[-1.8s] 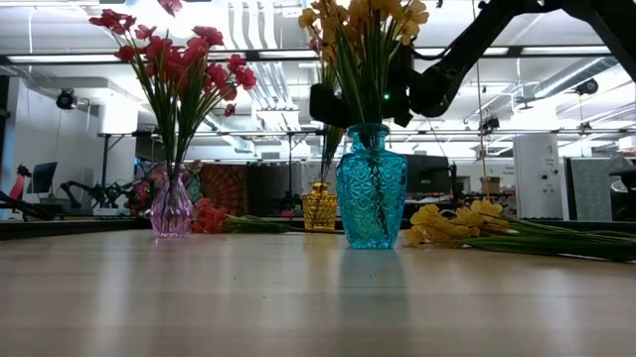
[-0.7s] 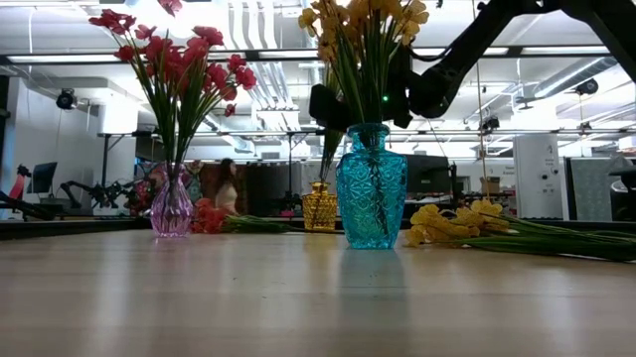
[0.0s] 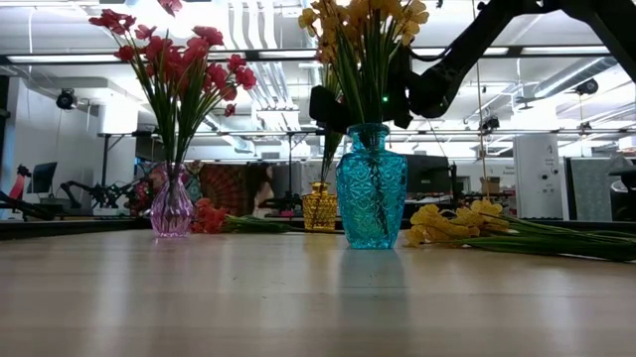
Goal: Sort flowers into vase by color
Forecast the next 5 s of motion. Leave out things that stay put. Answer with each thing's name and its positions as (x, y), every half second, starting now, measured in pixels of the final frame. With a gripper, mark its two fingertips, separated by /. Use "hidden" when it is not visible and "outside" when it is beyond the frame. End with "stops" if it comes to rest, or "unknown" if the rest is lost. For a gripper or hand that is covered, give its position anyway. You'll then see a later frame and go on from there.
pink-red flower bunch: (340, 98) (342, 97) (347, 96) (341, 97) (332, 100) (324, 102) (320, 104) (317, 122) (313, 134) stops
robot's right gripper: (318, 122)/(318, 122) (317, 116)/(318, 116) (315, 108)/(315, 108) (307, 116)/(307, 116) (307, 128)/(307, 128) (304, 128)/(304, 128) (303, 129)/(303, 129) (301, 134)/(306, 135) (306, 138)/(317, 139) (314, 131)/(325, 132) (332, 110)/(343, 113)

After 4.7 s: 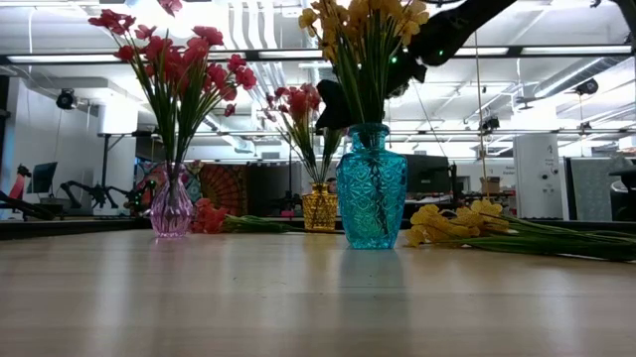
yellow flower bunch: (519, 234) (519, 234) (519, 234) (519, 234) (519, 234) (519, 234) (519, 234) (521, 228) (526, 205) (517, 138) hidden
robot's right gripper: (318, 125)/(329, 126) (350, 97)/(360, 101) (453, 91)/(465, 99) (525, 118)/(532, 125) (538, 146)/(546, 163) (544, 207)/(558, 214) (532, 247)/(546, 247) (537, 246)/(542, 246) (566, 239)/(566, 239) (538, 119)/(538, 121) outside

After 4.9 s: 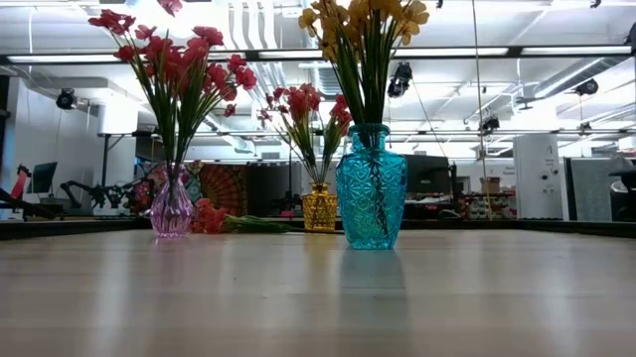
yellow flower bunch: hidden (369, 5) (369, 14) (369, 25) (366, 31) (363, 37) (360, 41) (356, 45) (345, 49) stops
robot's right gripper: outside outside outside outside outside outside outside outside/(354, 6) (349, 3)/(356, 13) outside outside/(436, 10)

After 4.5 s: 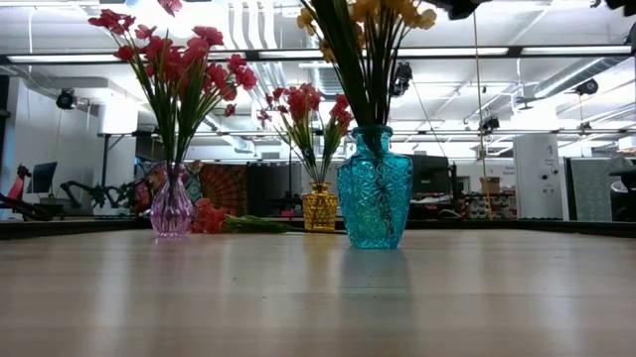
yellow flower bunch: (345, 49) (348, 49) (351, 49) (354, 50) (356, 53) (358, 59) (359, 64) (359, 67) stops
robot's left gripper: outside outside outside outside outside (333, 6)/(336, 4) (330, 16)/(334, 15) (328, 19)/(333, 17) (312, 23)/(329, 18) (289, 16)/(298, 12) outside
robot's right gripper: outside outside/(436, 10) (449, 149)/(455, 149) (410, 156)/(413, 157) (389, 175)/(390, 175) (386, 177)/(387, 177) (386, 177)/(387, 177) (386, 178)/(387, 178) (386, 177)/(388, 178) (395, 179)/(396, 180) (426, 153)/(427, 154)

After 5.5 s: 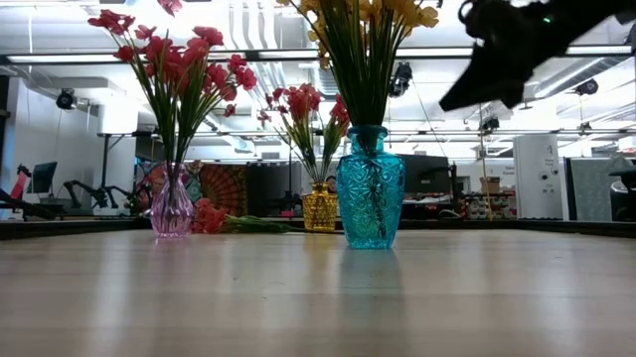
coral-red flower bunch: (246, 221) (246, 221) (246, 221) (246, 221) (246, 221) (246, 221) (246, 221) (267, 221) (317, 222) (367, 223) (388, 223)
robot's right gripper: (442, 108)/(443, 110) (408, 134)/(409, 135) (361, 181)/(363, 181) (345, 200)/(346, 201) (339, 212)/(344, 213) (343, 231)/(349, 230) (350, 238)/(353, 237) (356, 236)/(356, 236) (423, 233)/(423, 233) (490, 213)/(490, 213) (454, 187)/(458, 189)

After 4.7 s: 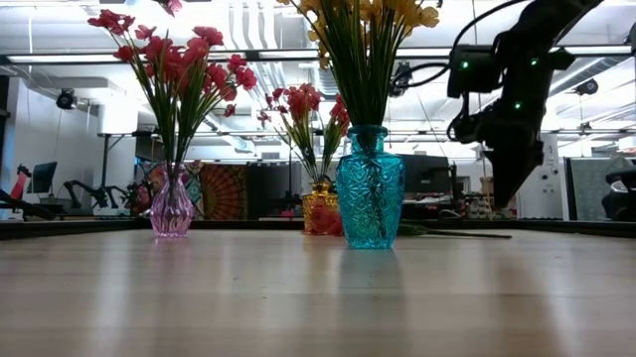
coral-red flower bunch: (388, 223) (388, 223) (388, 223) (399, 220) (417, 164) (414, 78) (437, 3) hidden hidden hidden hidden
robot's right gripper: (500, 204)/(502, 205) (416, 188)/(421, 191) (403, 238)/(411, 235) (415, 236)/(416, 236) (428, 172)/(428, 173) (433, 92)/(433, 93) (434, 0)/(434, 1) outside outside outside outside

